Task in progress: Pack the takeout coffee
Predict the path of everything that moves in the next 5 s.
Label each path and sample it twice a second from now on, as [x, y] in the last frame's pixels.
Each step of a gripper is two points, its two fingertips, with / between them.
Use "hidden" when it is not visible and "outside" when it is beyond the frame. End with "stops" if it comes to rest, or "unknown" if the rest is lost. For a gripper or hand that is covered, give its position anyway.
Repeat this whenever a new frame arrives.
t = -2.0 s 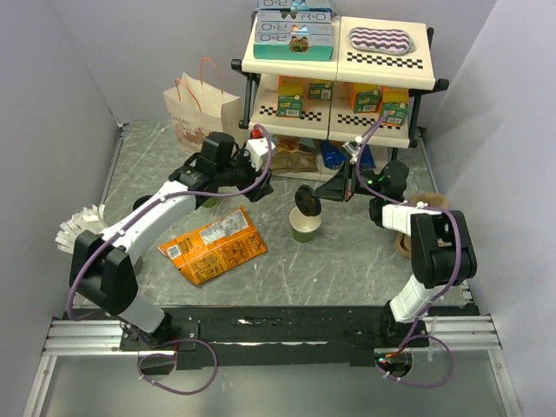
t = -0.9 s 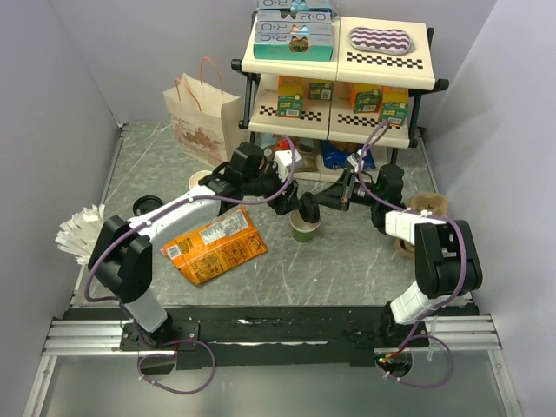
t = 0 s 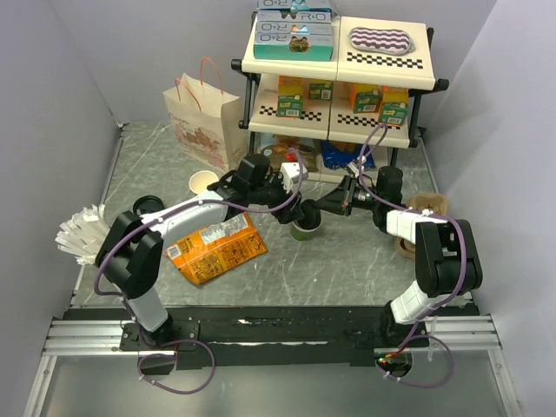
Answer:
black plastic cup lid: [308, 215] [306, 215] [305, 214] [305, 214] [304, 216] [304, 217] [302, 219] [301, 221] stops
robot's left gripper: [296, 200]/[304, 216] [295, 202]/[304, 218] [295, 204]/[303, 219] [295, 205]/[303, 220] [297, 204]/[305, 219] [299, 202]/[306, 216] [297, 205]/[305, 219] [298, 207]/[305, 221] [297, 208]/[304, 222] stops
robot's right gripper: [314, 203]/[314, 203] [314, 203]/[315, 205] [315, 204]/[316, 206] [316, 205]/[318, 208] [317, 207]/[319, 210] [317, 208]/[319, 211] [315, 207]/[318, 210] [311, 209]/[314, 211] [318, 206]/[320, 205] [308, 253]/[308, 252] [300, 257]/[300, 257]

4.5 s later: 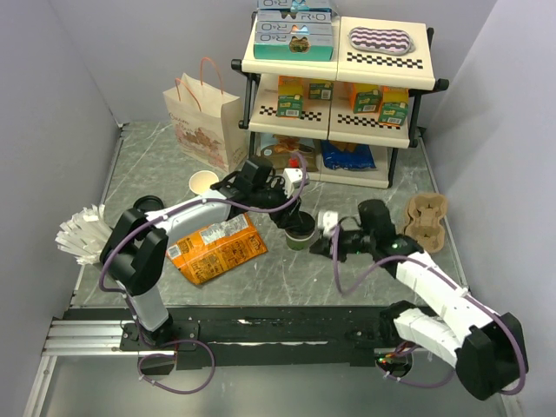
robot's left gripper: [296, 210]/[302, 224] [296, 211]/[302, 225] [295, 214]/[301, 227] [297, 216]/[303, 229] [297, 221]/[302, 233] [299, 227]/[303, 236] [297, 219]/[302, 229] [296, 214]/[301, 223] [292, 198]/[300, 209] [270, 205]/[281, 213] [272, 206]/[283, 213]
robot's right gripper: [309, 250]/[309, 248] [300, 259]/[300, 259] [297, 247]/[297, 247] [297, 245]/[297, 245] [298, 246]/[298, 246] [298, 245]/[298, 245] [298, 244]/[298, 244] [298, 243]/[298, 242] [308, 233]/[311, 224] [292, 218]/[304, 207] [289, 218]/[302, 210]

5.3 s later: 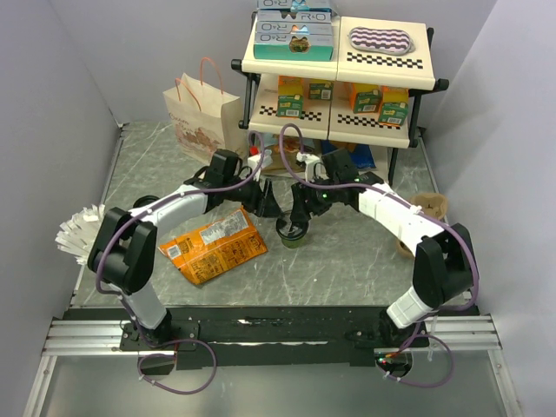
robot's left gripper: [274, 209]/[283, 216] [276, 215]/[284, 220] [277, 222]/[285, 227] [281, 217]/[288, 221] [283, 214]/[290, 218] [285, 213]/[291, 217] [284, 214]/[291, 217] [272, 216]/[279, 220] [270, 224]/[276, 229] [272, 228]/[278, 232] [274, 228]/[279, 231]

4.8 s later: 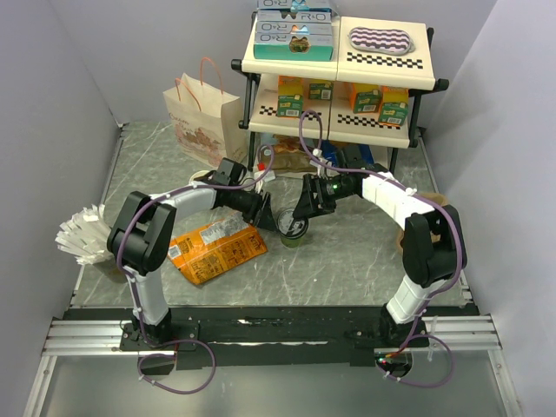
robot's left gripper: [274, 228]/[279, 232] [276, 225]/[282, 229] [275, 227]/[281, 230] [271, 225]/[277, 228] [270, 225]/[276, 228] [267, 226]/[273, 230] [271, 225]/[277, 229] [272, 225]/[277, 228] [267, 226]/[273, 229] [268, 222]/[274, 227] [266, 216]/[273, 226]
robot's right gripper: [293, 215]/[304, 217] [294, 215]/[304, 216] [295, 215]/[304, 216] [293, 218]/[303, 219] [293, 217]/[303, 219] [293, 218]/[303, 219] [292, 218]/[303, 220] [291, 217]/[303, 219] [292, 217]/[303, 219] [292, 217]/[305, 218] [293, 209]/[307, 205]

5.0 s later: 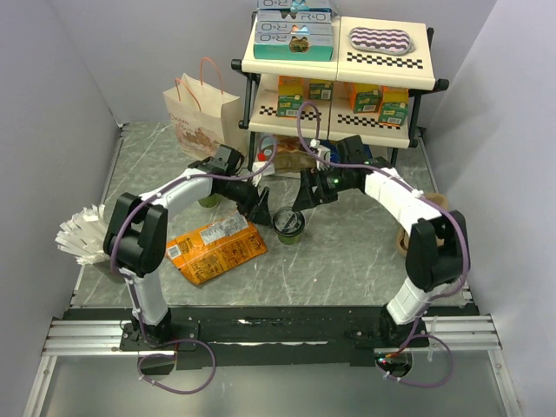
robot's left gripper: [266, 216]/[273, 226] [251, 201]/[263, 209] [249, 193]/[261, 199] [243, 189]/[255, 194] [243, 189]/[255, 194] [243, 190]/[255, 195] [244, 190]/[256, 194] [245, 191]/[257, 196] [247, 192]/[259, 197] [266, 201]/[276, 203] [267, 204]/[277, 203]
robot's right gripper: [293, 209]/[307, 205] [299, 225]/[301, 195] [294, 228]/[286, 199] [293, 234]/[282, 208] [290, 235]/[280, 209] [289, 234]/[279, 208] [288, 234]/[279, 209] [289, 236]/[281, 212] [290, 235]/[283, 215] [299, 229]/[297, 203] [315, 236]/[322, 222]

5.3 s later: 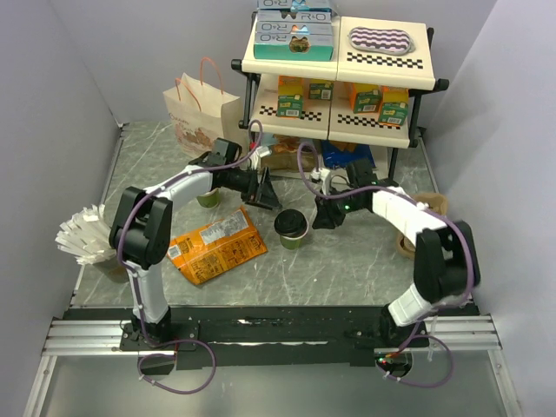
green paper cup: [292, 230] [291, 230] [289, 230] [286, 231] [285, 232] [285, 232] stops
robot's left gripper: [272, 208]/[281, 207] [273, 213]/[281, 212] [276, 215]/[283, 214] [276, 215]/[283, 214] [274, 212]/[282, 212] [274, 202]/[281, 208] [278, 217]/[283, 224] [279, 217]/[283, 225] [284, 225]/[288, 234] [287, 224]/[291, 233] [290, 222]/[294, 231]
robot's right gripper: [313, 227]/[314, 224] [307, 235]/[307, 234] [302, 234]/[303, 233] [300, 230]/[301, 230] [300, 230]/[301, 230] [300, 230]/[301, 230] [297, 229]/[299, 229] [300, 238]/[301, 238] [294, 245]/[296, 245] stops

